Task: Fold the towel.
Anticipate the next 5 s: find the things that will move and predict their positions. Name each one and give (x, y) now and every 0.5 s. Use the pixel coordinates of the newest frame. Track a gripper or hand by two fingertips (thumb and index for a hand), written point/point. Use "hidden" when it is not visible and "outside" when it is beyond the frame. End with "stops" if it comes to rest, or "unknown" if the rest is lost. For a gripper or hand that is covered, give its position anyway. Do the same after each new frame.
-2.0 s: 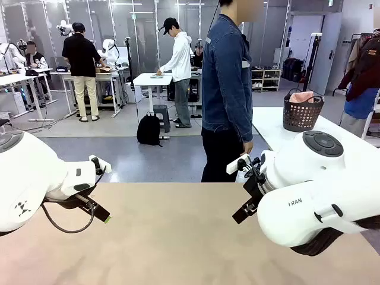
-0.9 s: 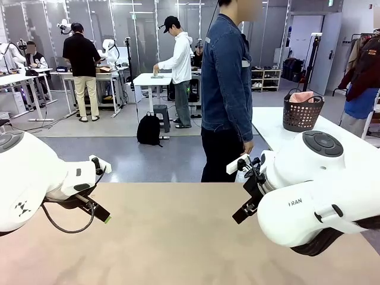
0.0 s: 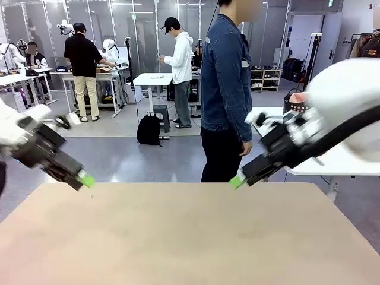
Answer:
black perforated basket: (303, 113) (303, 113) (303, 113) (303, 113) (303, 113) (291, 115) (265, 118) (256, 129) (272, 157) (284, 179) (283, 179)
pink towel: (302, 107) (302, 107) (302, 107) (302, 107) (302, 107) (292, 109) (266, 111) (258, 124) (274, 152) (287, 175) (286, 174)
hand on the left: (249, 151)/(240, 155) (249, 150)/(239, 155) (249, 150)/(240, 154) (258, 139)/(251, 145) (288, 107)/(289, 114) (282, 109)/(288, 118) (246, 112)/(252, 123) (226, 114)/(231, 127) (230, 128)/(234, 137) (244, 142)/(248, 150) (288, 153)/(291, 167)
hand on the right: outside outside outside outside outside outside (247, 113)/(246, 120) (248, 107)/(253, 113) (268, 130)/(274, 134) (285, 148)/(293, 150) (286, 148)/(296, 150)
robot's left gripper: (91, 184)/(82, 187) (6, 143)/(17, 170) outside outside stops
robot's right gripper: (248, 185)/(235, 184) (321, 161)/(337, 139) outside outside outside stops

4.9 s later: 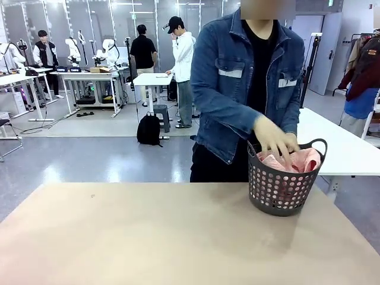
pink towel: (286, 175) (287, 170) (217, 107) (180, 169) (162, 202) (172, 194) (178, 190) (168, 189) (161, 193) (161, 194) (171, 189)
hand on the left: (287, 151)/(291, 166) (289, 160)/(292, 168) (172, 95)/(178, 105) (169, 143)/(166, 153) (177, 167)/(167, 177) (185, 164)/(175, 174) (162, 157)/(159, 165) (157, 115)/(162, 124) (154, 121)/(149, 129) (138, 127)/(136, 132) (129, 143)/(131, 149)
hand on the right: (286, 149)/(297, 151) (284, 144)/(293, 147) (281, 142)/(298, 147) (268, 129)/(284, 130) (235, 137)/(247, 143) (213, 161)/(219, 169) (223, 156)/(229, 159) (202, 169)/(207, 179) (185, 186)/(187, 200) (188, 176)/(190, 184) (228, 144)/(226, 149)

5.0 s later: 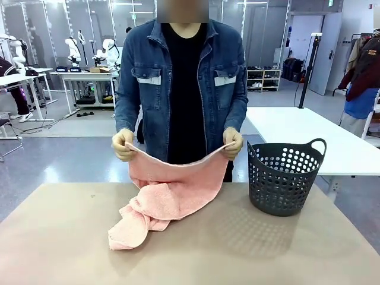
pink towel: (171, 189) (173, 176) (176, 173) (179, 170) (177, 168) (176, 167) (174, 167) (173, 166) (170, 165) stops
hand on the left: (129, 143)/(131, 149) (115, 122)/(117, 129) (112, 120)/(113, 130) (114, 117)/(116, 126) (111, 113)/(112, 121) (107, 112)/(110, 120) (103, 111)/(105, 119) (98, 111)/(101, 119) (96, 110)/(99, 118) (95, 108)/(98, 116) (95, 107)/(97, 115)
hand on the right: (228, 144)/(226, 149) (240, 120)/(245, 126) (246, 113)/(248, 119) (252, 110)/(248, 115) (250, 109)/(246, 114) (251, 108)/(249, 115) (252, 106)/(249, 112) (252, 104)/(249, 110) (251, 102)/(247, 109) stops
robot's left gripper: outside outside outside outside outside outside outside/(2, 86) (39, 93)/(53, 62) (83, 86)/(96, 61) (100, 100)/(112, 77) (109, 113)/(119, 93)
robot's right gripper: outside outside outside outside outside outside outside (342, 59)/(351, 91) (280, 44)/(289, 72) (238, 63)/(247, 86) (220, 82)/(229, 103)

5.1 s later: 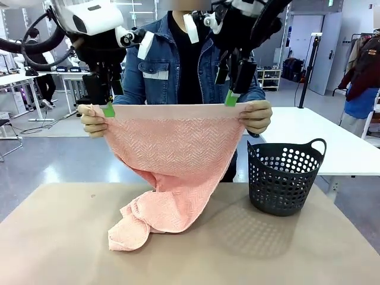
pink towel: (169, 165) (169, 163) (169, 162) (171, 160) (171, 161) (171, 163) (170, 164) (170, 162) (177, 153) (178, 162) (178, 166)
hand on the left: (94, 107)/(97, 115) (94, 102)/(96, 111) (95, 99)/(96, 107) (96, 97)/(97, 105) (97, 97)/(98, 105) (103, 113)/(104, 121) (126, 154)/(125, 162) (156, 183)/(149, 190) (163, 136)/(165, 142) (166, 129)/(171, 135) (169, 127)/(177, 131)
hand on the right: (249, 102)/(245, 109) (250, 101)/(246, 108) (250, 100)/(246, 106) (250, 97)/(245, 103) (249, 99)/(245, 104) (245, 111)/(239, 118) (228, 145)/(220, 157) (204, 172)/(202, 184) (216, 111)/(218, 119) (220, 104)/(217, 111) (217, 112)/(210, 118)
robot's left gripper: (111, 115)/(121, 95) (119, 121)/(127, 101) (120, 127)/(125, 110) (120, 128)/(123, 116) (121, 122)/(122, 121) stops
robot's right gripper: (220, 85)/(228, 105) (221, 100)/(228, 118) (223, 111)/(230, 128) (223, 125)/(224, 128) stops

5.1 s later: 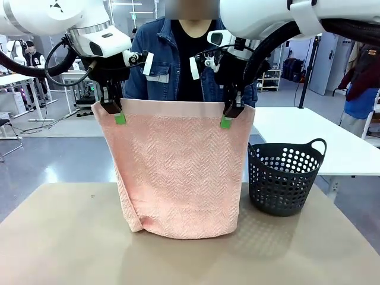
pink towel: (178, 166) (176, 162) (177, 157) (178, 157) (180, 158) (181, 159) (182, 144) (181, 139) (180, 149) (176, 158) (176, 159)
hand on the left: (169, 125)/(178, 129) (166, 116)/(175, 119) (143, 78)/(148, 83) (144, 95)/(149, 101) (146, 111)/(151, 118) (147, 128)/(153, 136) (151, 71)/(155, 78) (147, 55)/(147, 62) (129, 76)/(127, 83) (103, 91)/(102, 97) (100, 95)/(102, 102)
hand on the right: (216, 112)/(209, 118) (218, 108)/(211, 113) (213, 96)/(218, 100) (214, 94)/(220, 98) (216, 92)/(222, 96) (218, 90)/(224, 93) (233, 81)/(239, 88) (236, 78)/(241, 86) (241, 85)/(243, 94) (245, 94)/(246, 102) (247, 98)/(245, 106)

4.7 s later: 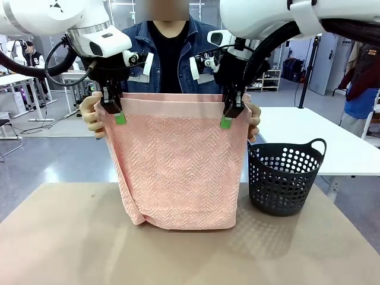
hand on the left: (100, 94)/(101, 100) (100, 96)/(102, 103) (100, 97)/(102, 104) (99, 98)/(103, 105) (99, 98)/(103, 106) (98, 96)/(105, 104) (94, 91)/(102, 99) (90, 86)/(100, 93) (90, 85)/(100, 93) (93, 95)/(102, 104) (108, 139)/(112, 150)
hand on the right: (246, 96)/(248, 106) (247, 100)/(243, 106) (248, 100)/(244, 107) (250, 101)/(246, 108) (250, 101)/(246, 108) (248, 95)/(244, 104) (249, 92)/(244, 100) (251, 90)/(245, 96) (251, 91)/(245, 97) (250, 100)/(243, 106) (240, 137)/(236, 146)
robot's left gripper: (123, 123)/(123, 122) (123, 123)/(123, 122) (123, 123)/(123, 122) (120, 126)/(124, 114) (118, 122)/(121, 109) (107, 97)/(112, 77) (114, 96)/(118, 75) (122, 103)/(126, 85) (123, 112)/(128, 97) (124, 110)/(126, 103) (124, 107)/(125, 106)
robot's right gripper: (223, 127)/(224, 128) (223, 127)/(224, 128) (223, 127)/(224, 128) (223, 121)/(225, 131) (227, 111)/(230, 125) (233, 78)/(236, 99) (231, 78)/(234, 99) (225, 84)/(228, 101) (225, 104)/(226, 110) (224, 107)/(225, 108) (224, 107)/(224, 108)

